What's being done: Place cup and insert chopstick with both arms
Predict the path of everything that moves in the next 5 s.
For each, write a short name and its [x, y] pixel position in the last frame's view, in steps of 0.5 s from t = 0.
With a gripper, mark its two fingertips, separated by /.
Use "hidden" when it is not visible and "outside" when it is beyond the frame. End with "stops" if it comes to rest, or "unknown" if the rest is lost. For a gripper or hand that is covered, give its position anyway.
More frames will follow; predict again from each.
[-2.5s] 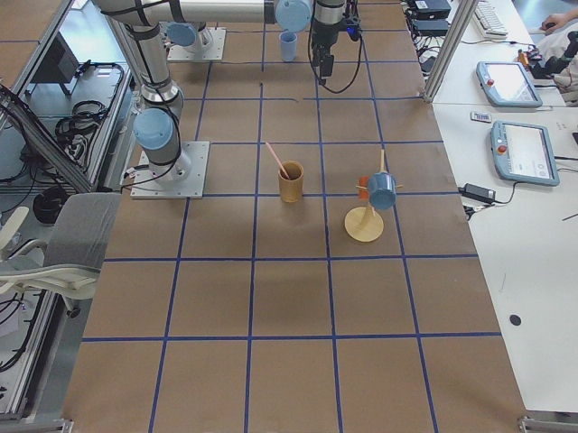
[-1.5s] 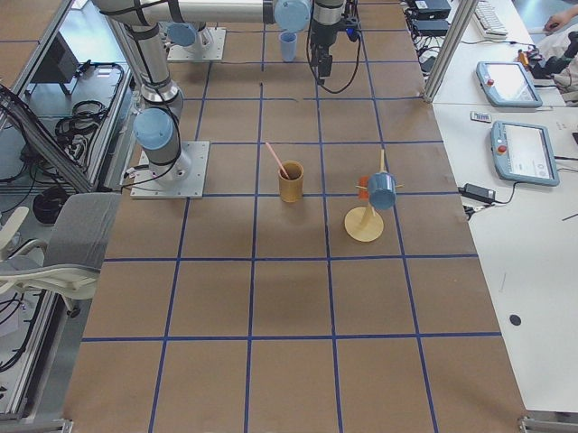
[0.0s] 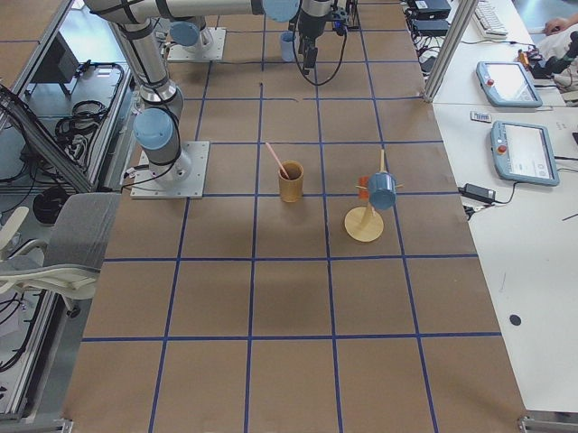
pink chopstick: [281, 166] [281, 166] [281, 166] [281, 166] [282, 167] [283, 168] [283, 169] [283, 168] [282, 167] [283, 154] [285, 140]
left gripper: [305, 74]/[306, 69] [298, 88]/[300, 84] [288, 106]/[291, 102] [275, 136]/[278, 131] [270, 148]/[274, 142] [269, 155]/[272, 149] [267, 156]/[271, 150] [265, 153]/[268, 149] [263, 149]/[265, 147] [262, 132]/[265, 129] [262, 114]/[265, 112]
right gripper: outside outside outside [305, 37]/[311, 37] [309, 52]/[314, 52] [313, 71]/[318, 71] [315, 74]/[320, 74] [318, 46]/[323, 46] [322, 21]/[326, 21] outside outside

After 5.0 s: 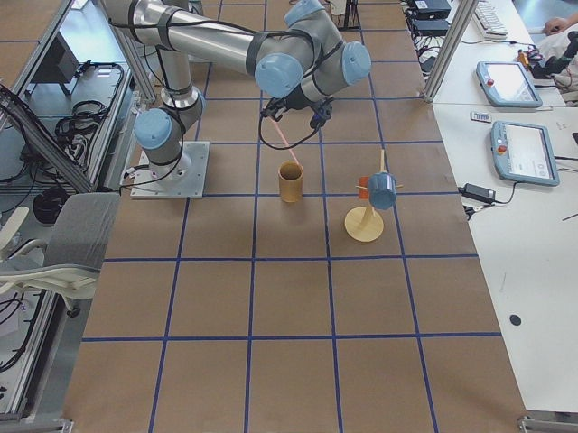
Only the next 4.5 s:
pink chopstick: [284, 141] [290, 110] [303, 74] hidden hidden hidden [310, 78] stops
left gripper: [262, 115]/[265, 113] [270, 81]/[273, 80] [291, 49]/[293, 48] [304, 45]/[307, 44] [307, 55]/[310, 54] [308, 58]/[311, 56] [306, 56]/[309, 54] [313, 62]/[316, 58] [323, 69]/[324, 65] [332, 76]/[332, 71]

